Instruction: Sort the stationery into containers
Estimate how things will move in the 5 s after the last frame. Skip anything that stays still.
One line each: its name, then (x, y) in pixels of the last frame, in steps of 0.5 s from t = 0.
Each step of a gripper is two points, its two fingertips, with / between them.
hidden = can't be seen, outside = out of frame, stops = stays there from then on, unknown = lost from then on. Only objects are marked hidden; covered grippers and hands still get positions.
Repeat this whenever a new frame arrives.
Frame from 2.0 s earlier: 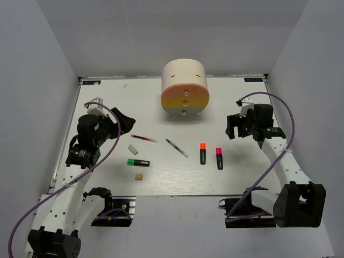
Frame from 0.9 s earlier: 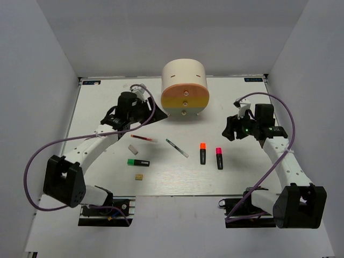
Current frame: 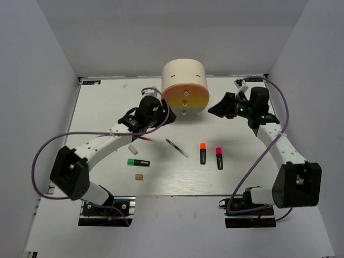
orange drawer: (185, 90) (185, 90) (185, 90) (185, 90) (185, 90) (188, 99) (189, 102) stops
robot's left gripper: (162, 120)/(175, 116) (143, 140)/(156, 133) (139, 142)/(151, 135) (138, 144)/(150, 136) (136, 150)/(148, 141) (138, 150)/(150, 138) (142, 142)/(151, 131) (142, 141)/(149, 131) (143, 140)/(148, 133) (145, 140)/(147, 138) (146, 138)/(147, 137)
robot's right gripper: (208, 110)/(213, 110) (184, 100)/(190, 102) (181, 94)/(185, 98) (181, 94)/(185, 98) (182, 93)/(185, 95) (186, 104)/(188, 106) (185, 111)/(192, 116) (186, 118)/(194, 124) (189, 126)/(198, 129) (192, 129)/(202, 129) (193, 134)/(203, 131)

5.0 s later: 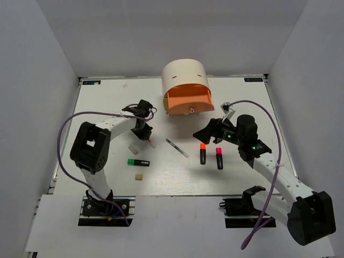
red pen: (147, 138) (146, 106) (168, 79) (184, 87) (180, 86) hidden hidden hidden hidden hidden hidden
green pen: (177, 148) (177, 148) (177, 148) (177, 148) (177, 148) (177, 148) (177, 148) (177, 148) (176, 150) (170, 141) (169, 108)
robot's left gripper: (146, 138)/(147, 138) (146, 108)/(147, 108) (167, 81)/(168, 82) (183, 88)/(185, 90) (182, 78)/(191, 85) (142, 105)/(159, 105) (125, 149)/(137, 138) (125, 156)/(136, 143) (126, 159)/(137, 145) (130, 164)/(139, 149) (131, 167)/(140, 151)
robot's right gripper: (193, 134)/(203, 131) (197, 140)/(197, 140) (196, 143)/(196, 143) (196, 146)/(198, 142) (195, 147)/(198, 140) (187, 151)/(189, 144) (180, 156)/(184, 147) (178, 153)/(182, 146) (179, 153)/(179, 152) (174, 143)/(174, 142) (172, 108)/(172, 107)

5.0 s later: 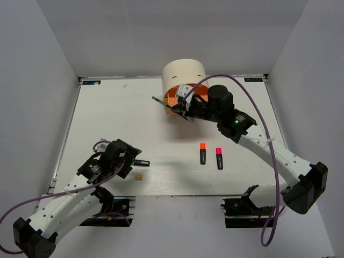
orange drawer: (189, 102) (189, 102) (189, 102) (189, 102) (189, 102) (189, 102) (188, 101) (186, 95) (185, 94) (184, 89) (184, 85)
green pen: (169, 107) (182, 94) (186, 95) (186, 98) (186, 98) (186, 98) (185, 99) hidden hidden hidden hidden
robot's right gripper: (172, 108)/(172, 107) (186, 89)/(186, 88) (188, 92)/(191, 87) (192, 86)/(192, 86) (189, 108)/(189, 108) (190, 113)/(190, 113) (191, 106)/(191, 106) (189, 100)/(189, 100) (188, 99)/(188, 99) (188, 88)/(188, 88) (189, 85)/(189, 85)

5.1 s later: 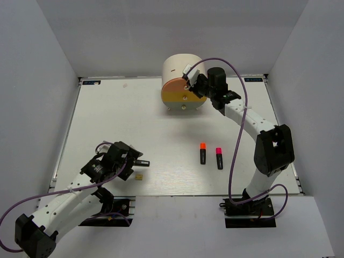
yellow drawer: (184, 96) (184, 96) (184, 96) (184, 96) (184, 96) (184, 96) (184, 96) (184, 96) (188, 101) stops
robot's left gripper: (133, 169)/(141, 154) (133, 169)/(141, 154) (134, 167)/(142, 154) (141, 150)/(150, 143) (138, 152)/(149, 144) (137, 154)/(148, 147) (136, 156)/(148, 148) (137, 156)/(148, 149) (135, 156)/(147, 148) (130, 149)/(143, 141) (130, 150)/(140, 145)
robot's right gripper: (190, 85)/(190, 85) (191, 84)/(191, 84) (189, 98)/(193, 93) (192, 114)/(197, 110) (185, 112)/(192, 113) (184, 99)/(189, 103) (183, 95)/(187, 98) (184, 97)/(186, 98) (188, 106)/(190, 107) (187, 108)/(194, 112) (190, 113)/(197, 117)

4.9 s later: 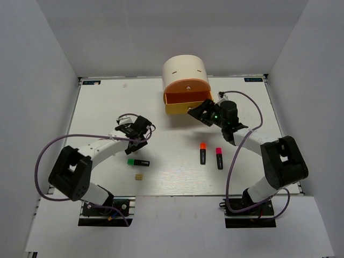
grey-white eraser: hidden hidden hidden (140, 139) (163, 103) (179, 92) (180, 91) hidden (179, 101) stops
robot's left gripper: (130, 150)/(140, 144) (129, 150)/(138, 145) (132, 149)/(136, 147) (136, 135)/(140, 134) (161, 105)/(164, 105) (178, 92)/(181, 94) (177, 92)/(180, 94) (172, 82)/(182, 89) (148, 101)/(164, 105) (117, 143)/(132, 137) (104, 159)/(119, 148)
robot's right gripper: (189, 112)/(196, 116) (195, 118)/(202, 122) (200, 122)/(207, 126) (204, 127)/(204, 127) (201, 135)/(201, 135) (201, 138)/(201, 138) (201, 138)/(202, 138) (201, 140)/(202, 137) (190, 158)/(188, 145) (158, 177)/(154, 167) (141, 183)/(138, 172)

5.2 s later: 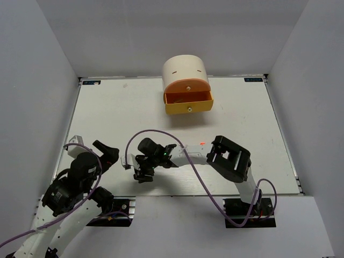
robot's left gripper: (103, 160)/(117, 149) (105, 159)/(117, 147) (121, 154)/(132, 142) (132, 154)/(142, 142) (133, 153)/(143, 142) (134, 156)/(144, 144) (135, 158)/(145, 146) (135, 161)/(145, 149) stops
robot's right gripper: (138, 182)/(136, 171) (142, 179)/(141, 175) (162, 128)/(163, 124) (184, 98)/(186, 95) (181, 96)/(183, 93) (179, 98)/(183, 91) (182, 105)/(182, 105) (186, 116)/(186, 116) (184, 104)/(184, 104) (183, 99)/(183, 99) (184, 95)/(184, 95)

